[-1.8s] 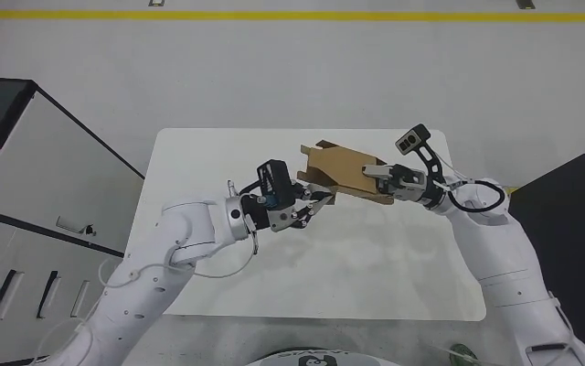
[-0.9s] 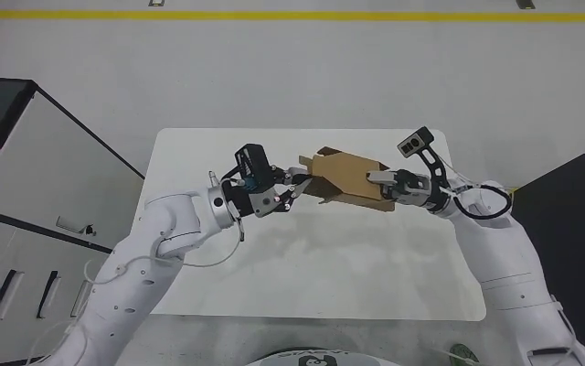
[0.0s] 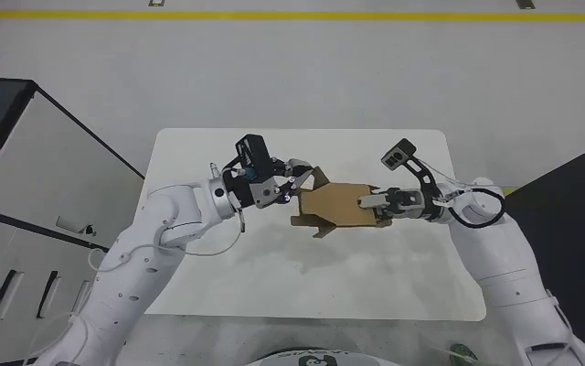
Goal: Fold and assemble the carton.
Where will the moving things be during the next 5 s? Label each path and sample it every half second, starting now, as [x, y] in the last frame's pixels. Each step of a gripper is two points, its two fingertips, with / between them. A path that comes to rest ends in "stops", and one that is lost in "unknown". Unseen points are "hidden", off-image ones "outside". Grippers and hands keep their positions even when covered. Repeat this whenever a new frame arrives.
brown cardboard carton: [342, 204] [336, 206] [339, 204] [339, 204] [338, 205] [338, 207] [338, 212] [345, 205] [353, 192] stops
robot's left gripper: [314, 169]/[314, 169] [326, 177]/[326, 178] [314, 167]/[314, 168] [317, 169]/[317, 169] [307, 168]/[307, 169] [315, 172]/[316, 173] [321, 178]/[321, 179] [301, 160]/[302, 160] [294, 158]/[294, 159] stops
robot's right gripper: [355, 206]/[355, 207] [351, 211]/[350, 212] [352, 209]/[352, 209] [349, 215]/[349, 215] [355, 199]/[355, 200] [352, 212]/[351, 212] [349, 221]/[349, 221] [358, 209]/[358, 209] [372, 200]/[372, 200] [377, 192]/[376, 193] [377, 193]/[376, 193]

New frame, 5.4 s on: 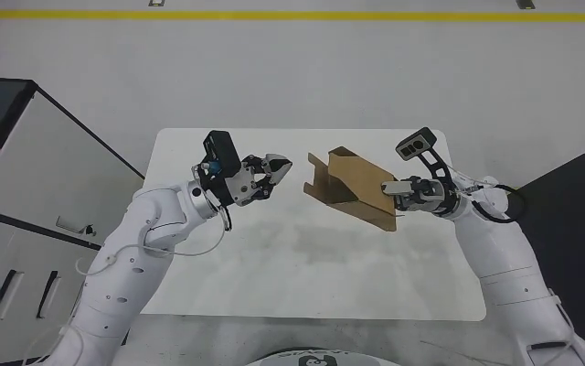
brown cardboard carton: [355, 188] [355, 188] [357, 188] [361, 189] [362, 188] [361, 186] [359, 189] [361, 188] [361, 189] [359, 196] [355, 203]
robot's left gripper: [293, 162]/[293, 163] [308, 176]/[309, 177] [321, 181]/[321, 182] [330, 188]/[330, 188] [330, 188]/[330, 189] [331, 185]/[331, 186] [321, 178]/[321, 179] [328, 185]/[328, 185] [334, 194]/[335, 195] [320, 180]/[320, 181] [318, 176]/[318, 177]
robot's right gripper: [377, 193]/[376, 193] [377, 193]/[376, 193] [377, 193]/[376, 193] [377, 193]/[376, 193] [375, 190]/[374, 190] [376, 186]/[375, 186] [377, 194]/[376, 194] [376, 191]/[376, 191] [373, 192]/[373, 193] [374, 200]/[374, 200] [364, 214]/[364, 214]

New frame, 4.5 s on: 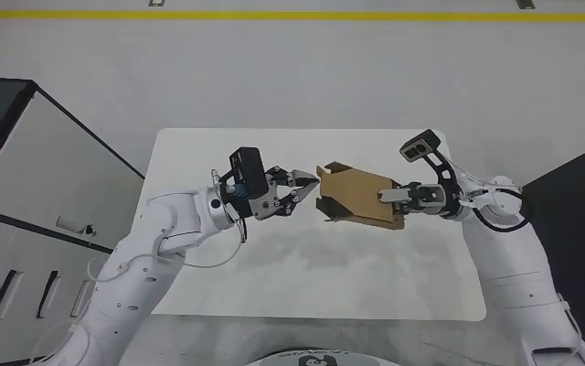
brown cardboard carton: [359, 196] [355, 203] [351, 210] [350, 215] [353, 216] [351, 217] [347, 223] [347, 229] stops
robot's left gripper: [320, 180]/[320, 181] [318, 176]/[318, 177] [310, 177]/[310, 178] [314, 185]/[314, 186] [320, 188]/[320, 188] [319, 185]/[319, 185] [321, 188]/[321, 188] [320, 189]/[320, 190] [320, 187]/[320, 188] [325, 192]/[325, 192] [325, 191]/[325, 192]
robot's right gripper: [374, 200]/[374, 200] [364, 214]/[364, 214] [362, 220]/[361, 220] [364, 217]/[363, 217] [364, 214]/[363, 214] [362, 220]/[362, 220] [358, 230]/[358, 231] [359, 235]/[358, 235] [369, 224]/[369, 224] [367, 225]/[367, 226] [364, 234]/[363, 234]

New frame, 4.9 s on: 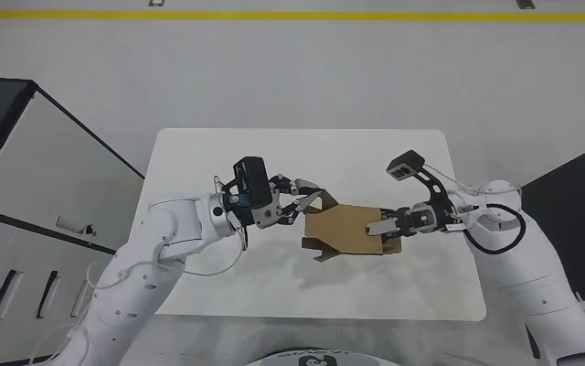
brown cardboard carton: [348, 229] [347, 235] [345, 240] [351, 229] [364, 204] [366, 194] [366, 188] [367, 188] [366, 188] [375, 180] [368, 179]
robot's left gripper: [323, 189]/[323, 190] [327, 195]/[328, 195] [332, 201]/[332, 201] [334, 194]/[334, 195] [312, 166]/[312, 167] [328, 174]/[328, 175] [340, 183]/[340, 184] [344, 185]/[345, 186] [337, 173]/[338, 173] [325, 163]/[325, 164] [319, 160]/[319, 160]
robot's right gripper: [364, 233]/[363, 233] [360, 242]/[360, 242] [359, 246]/[359, 246] [363, 240]/[363, 240] [383, 211]/[383, 211] [387, 200]/[386, 200] [381, 192]/[380, 193] [379, 190]/[378, 191] [381, 190]/[381, 190] [395, 186]/[394, 186] [389, 184]/[388, 184]

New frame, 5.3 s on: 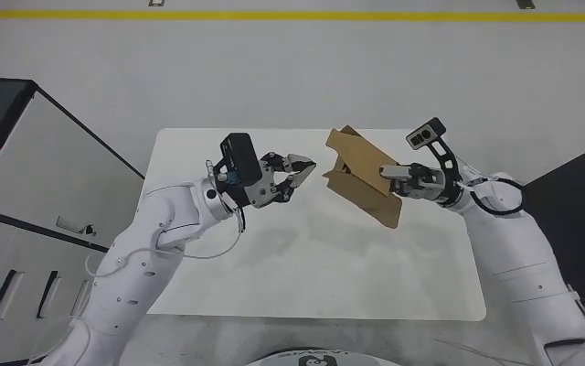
brown cardboard carton: [364, 178] [361, 180] [361, 185] [360, 188] [358, 189] [361, 190] [366, 191] [370, 197] [368, 205] stops
robot's left gripper: [317, 163]/[317, 164] [327, 174]/[328, 175] [336, 184]/[336, 184] [338, 185]/[338, 186] [340, 186]/[340, 187] [337, 183]/[337, 184] [325, 167]/[325, 168] [317, 160]/[318, 160] [316, 160]/[316, 161] [328, 167]/[329, 167] [337, 174]/[337, 175]
robot's right gripper: [376, 175]/[375, 175] [371, 179]/[370, 179] [371, 187]/[370, 187] [371, 191]/[370, 191] [368, 190]/[368, 191] [368, 191]/[368, 191] [384, 188]/[384, 188] [386, 188]/[385, 189] [380, 197]/[379, 198] [377, 197]/[377, 197] [376, 194]/[375, 194]

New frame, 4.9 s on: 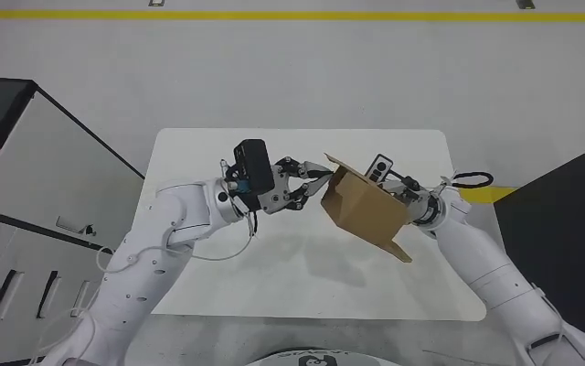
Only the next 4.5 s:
robot's left gripper: [335, 172]/[335, 173] [340, 178]/[340, 178] [339, 180]/[339, 181] [338, 177]/[339, 178] [338, 180]/[338, 180] [330, 167]/[330, 168] [336, 175]/[337, 176] [348, 184]/[348, 184] [351, 188]/[351, 189] [347, 182]/[347, 183]

